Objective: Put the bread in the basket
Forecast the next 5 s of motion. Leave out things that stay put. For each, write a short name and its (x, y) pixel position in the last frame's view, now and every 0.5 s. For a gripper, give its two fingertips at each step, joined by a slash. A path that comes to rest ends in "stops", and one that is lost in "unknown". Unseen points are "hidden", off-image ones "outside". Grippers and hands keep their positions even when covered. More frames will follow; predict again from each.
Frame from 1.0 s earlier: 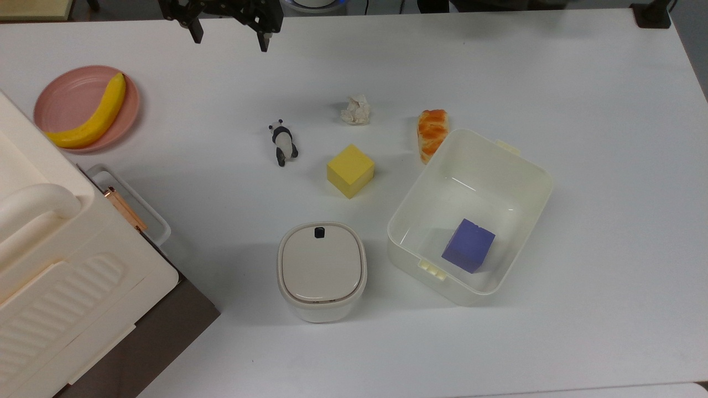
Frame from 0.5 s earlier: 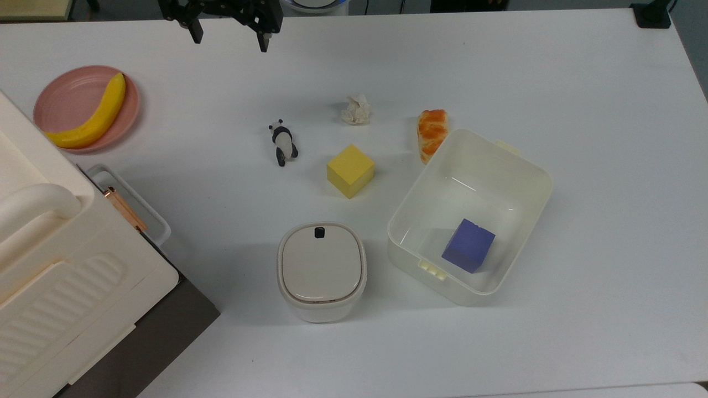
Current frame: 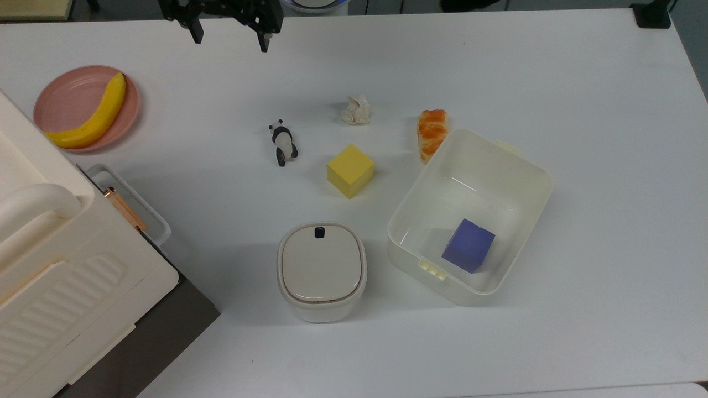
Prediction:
golden bread roll: (433, 137) (433, 137) (433, 137) (433, 137) (433, 137) (433, 137) (433, 137) (436, 135) (433, 130) (424, 126) (421, 125)
gripper: (203, 42)/(264, 49) (215, 47)/(275, 52) (237, 50)/(296, 50) (320, 58)/(374, 53) (389, 85)/(437, 81) (408, 95)/(451, 94) (407, 112)/(449, 113) (428, 121)/(459, 121) (437, 85)/(437, 85) (439, 74)/(448, 73) (409, 110)/(449, 101)

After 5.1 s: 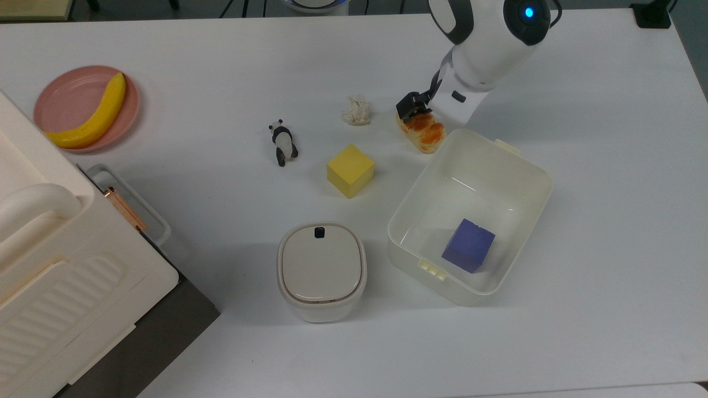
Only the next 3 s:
golden bread roll: (421, 125) (427, 118) (443, 96) (469, 115) (462, 204) (480, 208) (480, 207)
gripper: (407, 117)/(447, 108) (418, 124)/(437, 119) (445, 87)/(453, 84) (470, 108)/(477, 108) (460, 166)/(489, 174) (421, 100)/(480, 110) (307, 31)/(369, 36)

